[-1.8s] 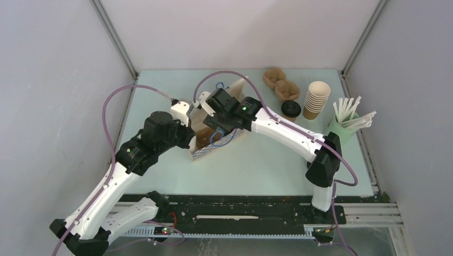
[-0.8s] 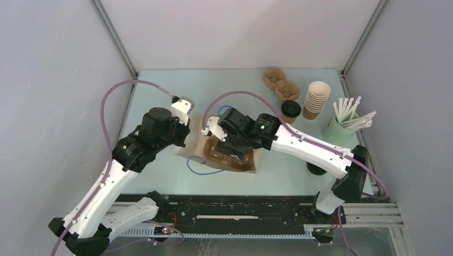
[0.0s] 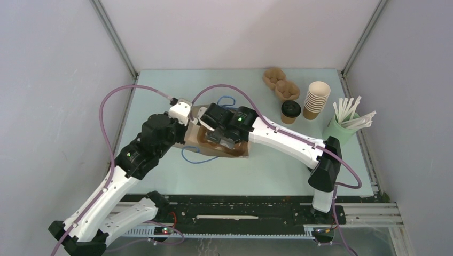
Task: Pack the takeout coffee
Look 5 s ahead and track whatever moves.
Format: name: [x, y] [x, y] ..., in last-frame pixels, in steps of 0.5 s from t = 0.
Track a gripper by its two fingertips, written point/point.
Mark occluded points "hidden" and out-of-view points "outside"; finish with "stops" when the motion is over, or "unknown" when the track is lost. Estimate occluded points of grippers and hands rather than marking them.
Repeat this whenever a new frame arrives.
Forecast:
checkered paper bag with blue handles: [213, 132] [214, 133] [214, 134] [215, 134] [215, 134] [218, 132] [217, 129] [214, 122] [212, 119] stops
brown pulp cup carrier: [223, 141] [224, 139] [225, 137] [225, 137] [225, 137] [222, 136] [219, 135] [214, 131] [214, 129] hidden hidden
robot's left gripper: [187, 123]/[187, 123] [188, 116]/[188, 116] [188, 113]/[188, 113] [187, 113]/[187, 113] [187, 113]/[187, 113] [187, 113]/[187, 113] [185, 119]/[185, 119] [168, 111]/[185, 115] [137, 102]/[164, 102] [138, 108]/[163, 109] [133, 112]/[158, 112]
robot's right gripper: [230, 139]/[237, 124] [230, 140]/[236, 124] [234, 143]/[241, 128] [233, 142]/[240, 127] [235, 145]/[243, 131] [236, 146]/[243, 132] [234, 143]/[241, 129] [229, 139]/[236, 126] [229, 136]/[235, 123] [227, 137]/[233, 124] [226, 138]/[232, 126]

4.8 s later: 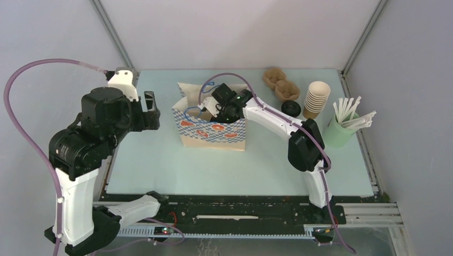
robot's left gripper: [134, 110]/[159, 111] [133, 112]/[157, 112] [134, 108]/[158, 107] [137, 106]/[161, 105] [145, 103]/[168, 102] [141, 103]/[165, 103] [141, 103]/[166, 102] [142, 102]/[167, 102] [143, 102]/[168, 102] [146, 100]/[171, 99] [176, 92]/[195, 90]
robot's right gripper: [226, 138]/[232, 125] [225, 136]/[231, 124] [224, 135]/[233, 123] [222, 126]/[234, 111] [243, 101]/[263, 88] [280, 100]/[299, 98] [282, 103]/[299, 101] [285, 105]/[302, 103] [286, 108]/[302, 106] [284, 109]/[298, 108] [275, 113]/[290, 111]

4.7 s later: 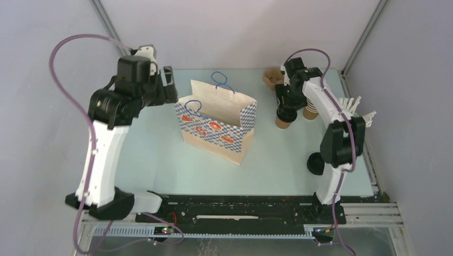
brown coffee cup with black lid: [285, 117] [286, 119] [286, 114] [287, 105] [290, 100] [293, 97] [283, 95] [259, 93] [233, 113] [216, 125] [208, 126]
robot's left gripper: [154, 95]/[176, 92] [179, 91]/[197, 89] [191, 94]/[194, 94] [193, 91]/[193, 91] [197, 96]/[197, 96] [197, 91]/[197, 91] [200, 92]/[200, 92] [200, 90]/[200, 90] [195, 92]/[195, 92] [192, 93]/[192, 93] [192, 97]/[192, 97]
robot's right gripper: [280, 112]/[294, 110] [279, 117]/[294, 115] [285, 112]/[301, 110] [285, 100]/[299, 96] [294, 92]/[310, 91] [296, 93]/[311, 95] [292, 90]/[305, 91] [268, 88]/[278, 82] [244, 115]/[250, 103] [222, 126]/[232, 111] [210, 131]/[222, 115]

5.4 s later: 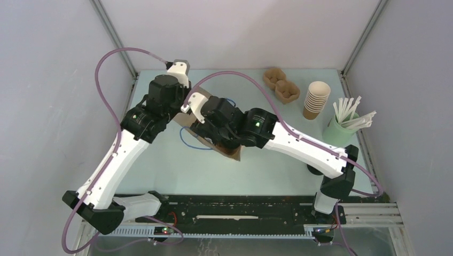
checkered paper bag with blue handles: [212, 124] [209, 130] [210, 131] [209, 131] [209, 132] [209, 132] [211, 133] [210, 134] [209, 134] [209, 134] [214, 136]
robot's left gripper: [193, 97]/[193, 97] [190, 100]/[190, 100] [189, 99]/[189, 99] [191, 100]/[191, 100] [191, 100]/[191, 100] [188, 98]/[188, 98] [190, 100]/[190, 100] [190, 100]/[190, 100] [190, 100]/[190, 100] [185, 99]/[185, 99] [183, 101]/[183, 101]

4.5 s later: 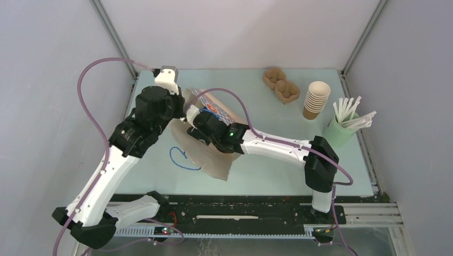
checkered paper bag with blue handles: [209, 134] [214, 136] [218, 137] [216, 130] [217, 118] [217, 117] [217, 117] [217, 117] [216, 123] stops
brown pulp cup carrier: [214, 137] [219, 141] [222, 144] [222, 143] hidden hidden hidden hidden hidden hidden hidden
robot's left gripper: [185, 99]/[185, 99] [183, 101]/[183, 101] [185, 109]/[185, 109] [177, 112]/[184, 112] [154, 102]/[170, 101] [139, 107]/[156, 107] [143, 108]/[159, 108] [145, 107]/[160, 107] [149, 102]/[164, 102] [154, 103]/[169, 102] [155, 103]/[173, 102]
robot's right gripper: [205, 131]/[214, 118] [208, 135]/[216, 121] [213, 141]/[219, 127] [212, 144]/[217, 129] [208, 140]/[212, 126] [206, 137]/[209, 123] [203, 138]/[207, 125] [203, 136]/[208, 123] [208, 140]/[216, 125] [211, 122]/[223, 106] [293, 91]/[314, 88]

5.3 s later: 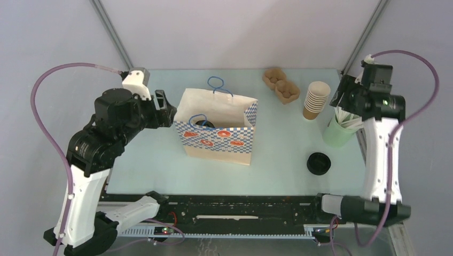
white wrapped straw: [338, 117] [338, 117] hidden hidden [250, 88] [227, 112] hidden hidden hidden hidden hidden
robot's left gripper: [156, 107]/[175, 108] [153, 109]/[173, 111] [152, 111]/[172, 113] [153, 112]/[172, 113] [153, 113]/[172, 113] [148, 119]/[167, 118] [149, 119]/[168, 118] stops
robot's right gripper: [332, 102]/[348, 107] [330, 107]/[340, 108] [336, 102]/[336, 102] [332, 76]/[332, 76] [249, 74]/[249, 74] [233, 102]/[233, 102] [216, 106]/[233, 89] [329, 99]/[350, 101] [339, 111]/[348, 112] [343, 112]/[344, 112] [350, 106]/[350, 106]

